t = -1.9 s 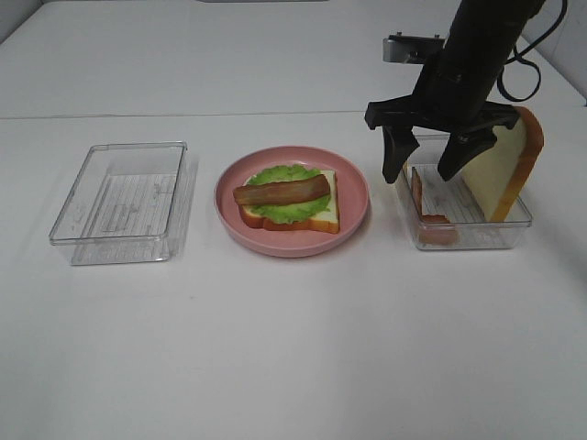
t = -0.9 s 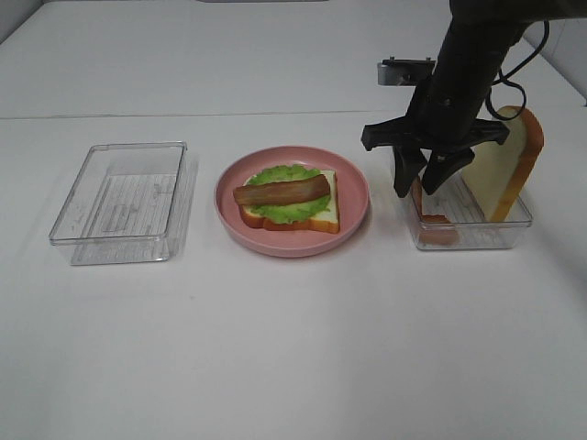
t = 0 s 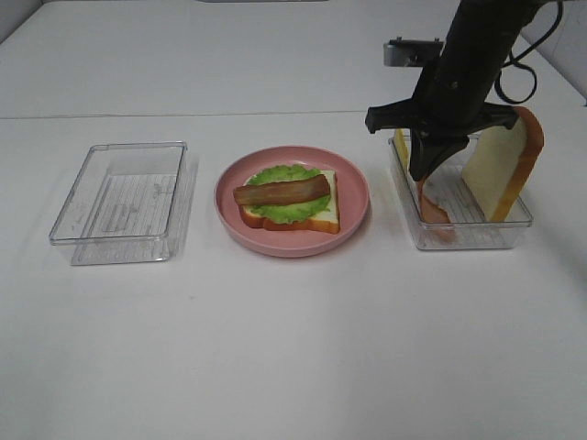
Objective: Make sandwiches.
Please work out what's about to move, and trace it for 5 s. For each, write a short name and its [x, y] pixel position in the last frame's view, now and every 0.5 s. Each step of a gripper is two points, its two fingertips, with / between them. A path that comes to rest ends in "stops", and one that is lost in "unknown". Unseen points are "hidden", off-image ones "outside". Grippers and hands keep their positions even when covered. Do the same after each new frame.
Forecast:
bacon strip: [432, 209] [400, 163] [323, 118] [276, 113] [240, 121] [230, 144] [245, 158] [264, 171] [283, 182] [293, 187] [300, 190]
black robot gripper: [415, 181]/[421, 180] [402, 130]/[407, 130] [327, 74]/[330, 79] [284, 71]/[287, 76] [250, 80]/[252, 86] [242, 108]/[245, 114] [265, 136]/[268, 141] [285, 151]/[291, 157] [305, 161]/[314, 168] [314, 150]/[341, 158] [319, 130]/[369, 141]

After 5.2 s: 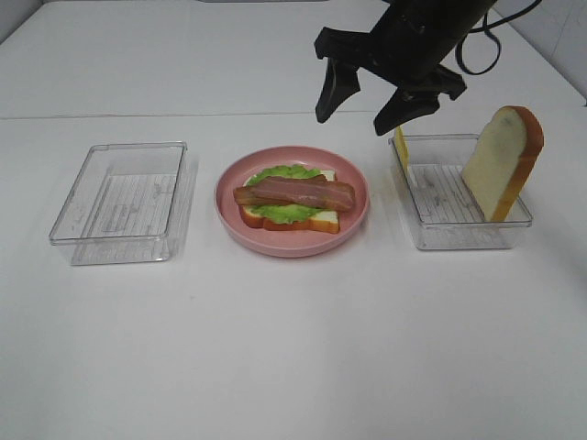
yellow cheese slice: [401, 150] [401, 150] [401, 150] [401, 150] [401, 150] [401, 150] [402, 151] [405, 144] [339, 144] [255, 149] [259, 168]
black robot gripper: [321, 122]/[380, 135] [381, 102]/[444, 98] [368, 123]/[424, 119] [376, 150]/[423, 143] [385, 144]/[422, 141] [387, 149]/[412, 146] [395, 155]/[406, 151] [401, 135]/[407, 132] [336, 132]/[342, 130] [253, 138]/[260, 136] [260, 156]/[267, 155]

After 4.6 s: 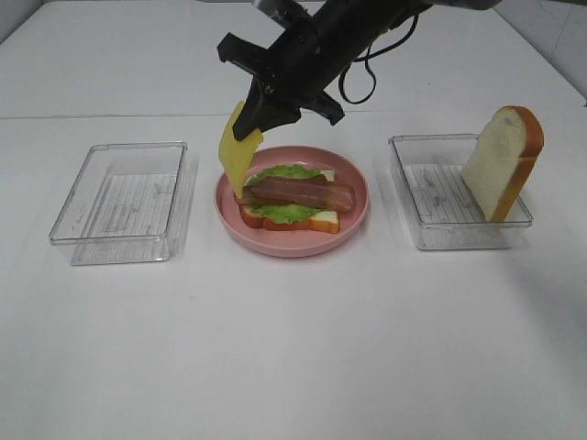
yellow cheese slice: [238, 149] [264, 173] [281, 180] [289, 187] stops
white bread slice: [503, 163] [503, 163] [503, 163] [503, 163] [503, 163] [503, 163] [503, 163] [503, 163] [503, 163] [461, 138] [407, 104]
black robot gripper: [237, 139]/[243, 137] [266, 161]/[273, 159] [279, 164]/[306, 162] [290, 151]/[340, 152] [349, 132]/[407, 134] [420, 113]/[482, 114] [491, 93]/[558, 94] [500, 116]/[553, 112] [499, 145]/[537, 135] [469, 118]/[495, 111] [420, 82]/[448, 80]

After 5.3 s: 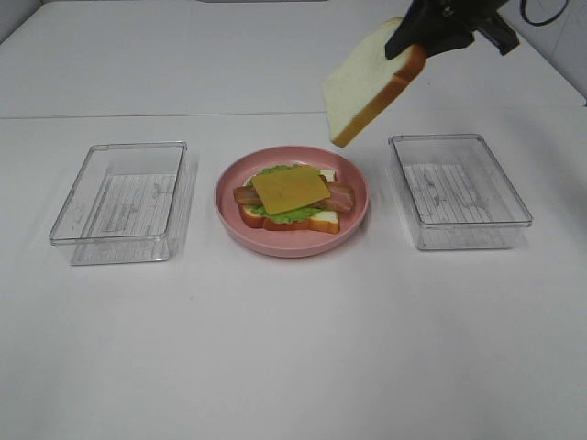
white bread slice: [371, 82] [295, 132] [269, 162] [279, 174] [286, 182] stops
black robot gripper: [388, 58]/[417, 59] [310, 109]/[337, 112] [284, 142]/[310, 147] [295, 155]/[325, 164] [304, 158]/[357, 182] [356, 141]/[421, 152] [436, 99]/[515, 99] outside outside outside outside

